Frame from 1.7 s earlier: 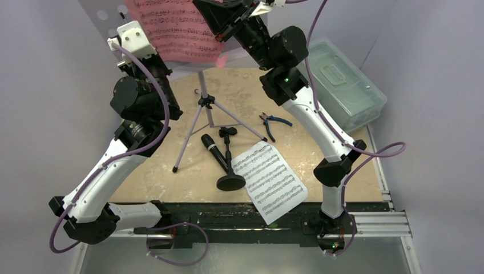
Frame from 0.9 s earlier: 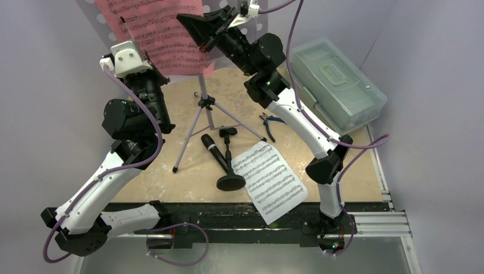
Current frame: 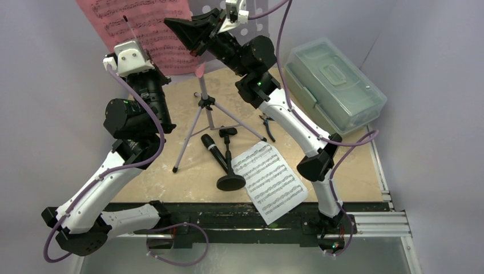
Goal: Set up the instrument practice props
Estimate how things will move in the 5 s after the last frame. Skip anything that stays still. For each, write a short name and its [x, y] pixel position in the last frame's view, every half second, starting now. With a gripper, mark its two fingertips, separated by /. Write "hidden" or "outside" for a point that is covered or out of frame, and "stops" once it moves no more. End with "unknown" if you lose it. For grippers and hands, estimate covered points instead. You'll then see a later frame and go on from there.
white sheet music: [269, 182] [269, 182] [269, 182] [269, 182] [269, 182] [269, 182] [270, 184] [274, 164] [261, 163] [258, 183] [257, 168]
black handheld microphone: [216, 154] [216, 154] [216, 154] [216, 154] [216, 154] [215, 155] [211, 160] stops
robot's left gripper: [142, 49]/[144, 48] [134, 51]/[148, 47] [114, 61]/[139, 54] [184, 90]/[206, 100] [249, 164]/[262, 172] [251, 164]/[265, 172] [250, 162]/[264, 172] [252, 139]/[268, 150] [238, 118]/[256, 137] [242, 151]/[250, 165] [241, 158]/[241, 159]
robot's right gripper: [165, 19]/[165, 19] [163, 28]/[169, 20] [202, 21]/[228, 4] [248, 131]/[269, 120] [275, 151]/[289, 154] [270, 146]/[282, 148] [268, 152]/[268, 152] [276, 124]/[276, 124] [254, 151]/[254, 151] [251, 155]/[251, 155] [249, 155]/[249, 149]

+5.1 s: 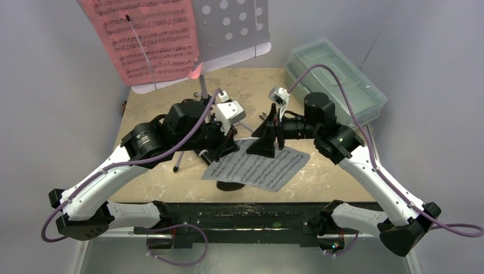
white sheet music: [256, 164] [250, 106] [270, 94] [271, 84] [260, 93] [262, 107] [261, 133] [260, 142] [235, 95] [220, 61] [212, 38]
robot's left gripper: [239, 147]/[239, 148] [218, 99]/[219, 99] [229, 91]/[230, 92] [226, 92]/[226, 92] [214, 102]/[232, 107] [189, 92]/[216, 108] [215, 112]/[233, 135] [225, 127]/[230, 146] [218, 99]/[219, 100] [152, 24]/[153, 24] [193, 16]/[194, 16]
robot's right gripper: [248, 149]/[252, 134] [273, 120]/[282, 120] [278, 118]/[273, 114] [285, 111]/[280, 109] [277, 113]/[277, 112] [274, 135]/[274, 135] [281, 154]/[281, 153] [285, 158]/[285, 157] [279, 127]/[279, 110] [276, 40]/[283, 35] [267, 5]/[271, 4]

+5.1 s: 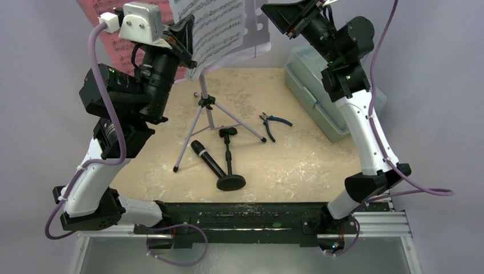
white sheet music: [209, 32] [213, 28] [216, 27] [218, 26] [222, 24] [229, 25] stops
robot's left gripper: [189, 13]/[191, 13] [196, 8]/[197, 8] [189, 6]/[191, 6] [191, 6]/[192, 6] [206, 6]/[207, 7] [210, 5]/[211, 5] [219, 8]/[222, 8] [177, 25]/[206, 28] [137, 86]/[162, 94] [147, 115]/[167, 127] [156, 119]/[177, 133]
robot's right gripper: [264, 5]/[267, 5] [256, 2]/[258, 2] outside [251, 1]/[252, 1] [252, 4]/[252, 4] [257, 8]/[257, 8] [258, 13]/[262, 9] [277, 61]/[293, 53] [247, 120]/[261, 115] [230, 124]/[240, 115] [226, 128]/[233, 121]

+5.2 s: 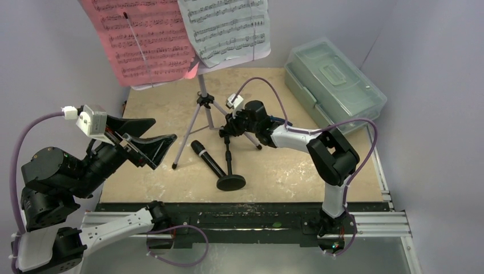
pink sheet music: [141, 41] [153, 29] [190, 17] [214, 13] [223, 11] [225, 11] [225, 11] [225, 11] [225, 11] [222, 12] [221, 13]
white sheet music: [226, 28] [230, 27] [253, 25] [266, 26] [273, 26] [274, 25] [274, 25] [274, 25] [273, 25] [267, 28] [265, 29]
lilac tripod music stand: [200, 75] [207, 69] [232, 63] [246, 62] [254, 62] [255, 62] [255, 62] [255, 62] [254, 62] [252, 64] [250, 65]
black round-base microphone stand: [229, 163] [229, 163] [229, 163] [229, 163] [229, 163] [229, 163] [229, 163] [230, 163] [241, 161] [229, 161] [223, 162]
robot's left gripper: [156, 119]/[176, 134] [157, 119]/[177, 134] [159, 120]/[179, 133] [160, 121]/[182, 130] [192, 142]/[213, 147] [200, 155]/[223, 158] [210, 157]/[232, 163] [209, 152]/[231, 154] [191, 141]/[214, 135] [194, 130]/[219, 125] [199, 130]/[221, 128]
robot's right gripper: [226, 127]/[229, 123] [225, 122]/[227, 121] [238, 114]/[240, 113] [246, 111]/[249, 111] [252, 109]/[254, 109] [253, 116]/[271, 115] [246, 171]/[259, 161] [231, 188]/[238, 174] [235, 179]/[237, 176] [228, 191]/[228, 187] [230, 191]/[229, 187]

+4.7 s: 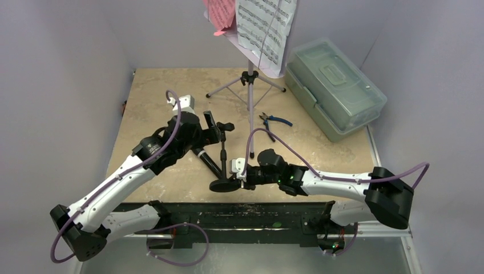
black round-base microphone stand: [224, 161] [222, 162] [225, 159] [227, 157] [225, 148] [220, 135] [181, 123] [177, 132] [189, 143] [206, 159] [212, 164]
black handheld microphone: [209, 163] [209, 163] [209, 163] [209, 163] [209, 163] [209, 163] [209, 163] [217, 163] [229, 164] [242, 164] [242, 164]
robot's left gripper: [195, 136]/[219, 131] [197, 129]/[218, 127] [205, 131]/[225, 127] [217, 125]/[230, 117] [220, 121]/[228, 117] [207, 103]/[215, 103] [155, 89]/[167, 87] [150, 102]/[163, 101] [181, 113]/[191, 116] [201, 131]/[208, 137] [207, 138]/[213, 146]
robot's right gripper: [228, 184]/[228, 181] [231, 189]/[231, 185] [234, 187]/[234, 183] [236, 186]/[236, 182] [237, 185]/[237, 181] [229, 184]/[233, 162] [205, 159]/[222, 145] [206, 169]/[219, 158] [233, 170]/[239, 167] [233, 171]/[250, 162] [219, 159]/[229, 136]

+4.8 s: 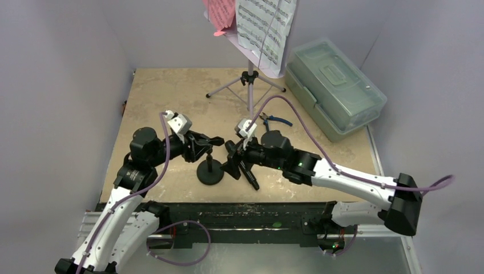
black round-base microphone stand: [211, 163] [214, 166] [213, 169] [213, 171] [213, 172] stops
robot's left gripper: [205, 137]/[212, 144] [211, 143]/[216, 152] [210, 140]/[219, 156] [213, 147]/[219, 169] [217, 147]/[221, 164] [216, 149]/[218, 162] [215, 150]/[218, 163] [210, 137]/[218, 162] [210, 142]/[217, 166] [212, 143]/[218, 165] [213, 147]/[217, 160]
robot's right gripper: [221, 165]/[234, 146] [218, 153]/[222, 137] [219, 151]/[220, 149] [220, 154]/[219, 152] [220, 155]/[220, 152] [223, 164]/[223, 145] [222, 158]/[222, 149] [222, 154]/[222, 153] [223, 155]/[223, 154] [223, 155]/[223, 154] [224, 162]/[224, 147]

